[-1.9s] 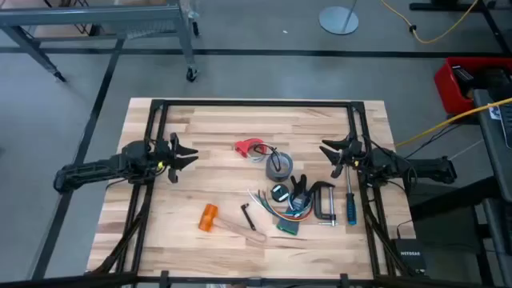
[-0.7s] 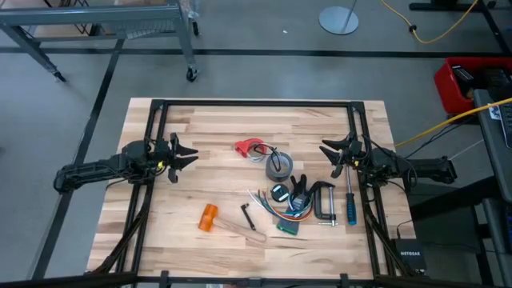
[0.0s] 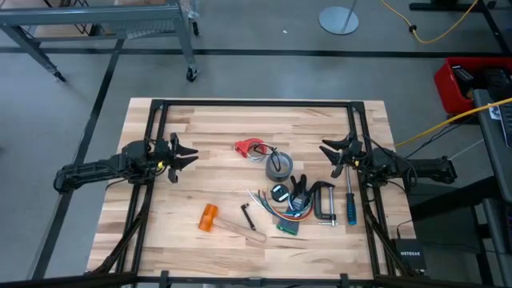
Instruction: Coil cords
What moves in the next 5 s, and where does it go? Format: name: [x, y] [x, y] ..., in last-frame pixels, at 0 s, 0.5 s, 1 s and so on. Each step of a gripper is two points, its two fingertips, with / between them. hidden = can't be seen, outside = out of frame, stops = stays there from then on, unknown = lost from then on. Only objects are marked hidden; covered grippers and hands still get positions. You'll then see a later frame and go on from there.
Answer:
robot's left gripper: [199, 153]/[199, 158] [199, 153]/[199, 158] [199, 153]/[199, 158] [198, 150]/[198, 153] [204, 164]/[204, 167] stops
robot's right gripper: [319, 147]/[322, 141] [318, 152]/[319, 148] [312, 167]/[311, 164] [302, 166]/[302, 161] [289, 173]/[289, 169] [288, 182]/[290, 178] [291, 188]/[293, 184] [286, 192]/[289, 188] [286, 193]/[289, 189] [282, 195]/[284, 192] [281, 193]/[281, 193]

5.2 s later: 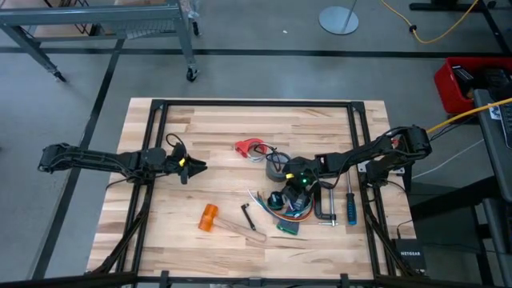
black spool of green wire: [276, 201] [276, 204] [277, 206] [277, 206] [277, 206] [276, 207] [276, 208] [275, 209] [263, 209] [257, 195] [250, 180]
robot's right gripper: [281, 193]/[281, 193] [282, 195]/[282, 194] [286, 206]/[287, 204] [286, 208]/[290, 205] [284, 207]/[289, 205] [280, 207]/[286, 205] [277, 210]/[282, 208] [278, 209]/[279, 209] [267, 208]/[267, 207] [257, 176]/[258, 175] [255, 178]/[255, 177]

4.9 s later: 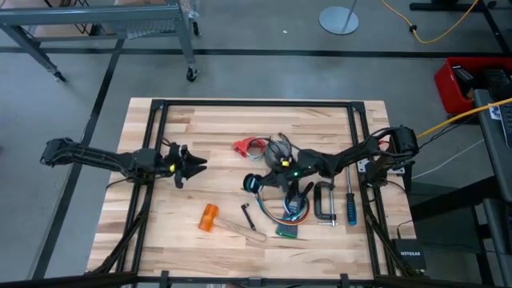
black spool of green wire: [252, 183] [244, 168] [239, 163] [238, 163] [250, 158] [266, 146] [266, 146] [259, 154] [257, 154] [255, 163] [253, 173]
robot's left gripper: [207, 163]/[207, 169] [210, 166]/[209, 173] [234, 172]/[234, 181] [235, 170]/[236, 179] [236, 169]/[237, 178] [241, 156]/[243, 165] [243, 154]/[245, 163] [246, 154]/[248, 163] [246, 155]/[248, 163] [247, 159]/[247, 159] [248, 161]/[248, 161]
robot's right gripper: [257, 182]/[257, 181] [250, 166]/[250, 165] [242, 164]/[243, 162] [244, 166]/[244, 164] [255, 157]/[256, 155] [272, 148]/[272, 145] [271, 148]/[272, 146] [264, 154]/[265, 152] [262, 154]/[263, 152] [262, 154]/[263, 152] [261, 158]/[261, 156]

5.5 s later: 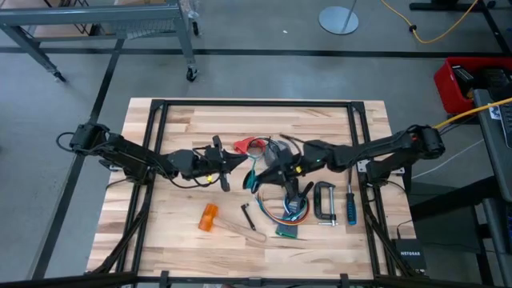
black spool of green wire: [251, 182] [255, 176] [264, 150] [269, 146] [265, 187] [262, 207] [258, 183] [258, 164] stops
robot's left gripper: [248, 157]/[248, 157] [248, 158]/[248, 158] [248, 168]/[248, 168] [247, 167]/[247, 167] [248, 153]/[248, 153] [247, 140]/[247, 140] [250, 160]/[250, 160] [247, 178]/[247, 183] [247, 179]/[247, 187] [247, 184]/[246, 192] [247, 185]/[246, 193]
robot's right gripper: [257, 181]/[257, 179] [261, 176]/[261, 174] [269, 146]/[269, 144] [277, 144]/[276, 142] [270, 190]/[269, 188] [269, 209]/[269, 207] [264, 186]/[264, 184] [264, 161]/[264, 159] stops

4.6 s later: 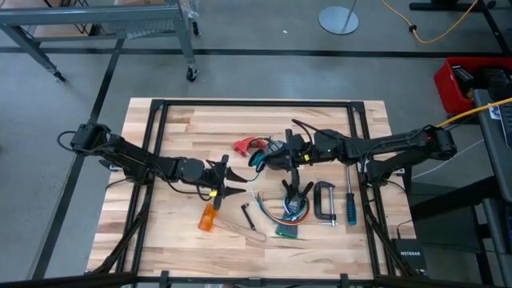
black spool of green wire: [258, 161] [258, 162] [258, 161] [257, 160] [257, 160] [259, 171] [254, 187] [258, 175] [261, 166] [259, 166] [256, 170]
robot's left gripper: [247, 183]/[246, 191] [247, 185]/[246, 193] [247, 181]/[246, 189] [247, 179]/[247, 188] [247, 180]/[247, 187] [247, 180]/[247, 180] [249, 160]/[249, 160] [249, 150]/[249, 150] [248, 147]/[248, 147] [249, 142]/[249, 142] [250, 143]/[250, 143]
robot's right gripper: [264, 160]/[264, 158] [265, 162]/[265, 160] [264, 162]/[264, 159] [264, 161]/[264, 159] [264, 160]/[264, 158] [266, 172]/[265, 170] [261, 188]/[260, 186] [264, 177]/[265, 175] [268, 169]/[269, 167] [264, 173]/[265, 171] [262, 174]/[262, 172]

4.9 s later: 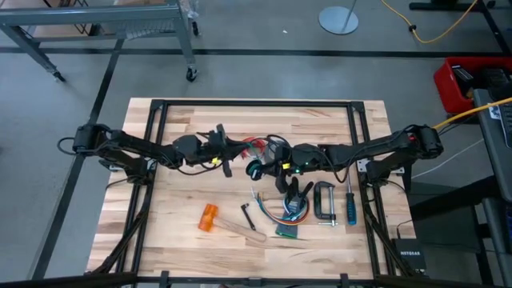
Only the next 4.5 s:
black spool of green wire: [255, 170] [258, 171] [262, 173] [264, 176] [261, 178] [257, 178] [256, 177] stops
robot's left gripper: [249, 141]/[249, 141] [250, 147]/[250, 147] [250, 159]/[250, 159] [249, 166]/[249, 171] [246, 173]/[247, 179] [247, 173]/[247, 179] [247, 176]/[247, 183] [247, 175]/[247, 182] [249, 170]/[249, 177] [250, 173]/[250, 173]

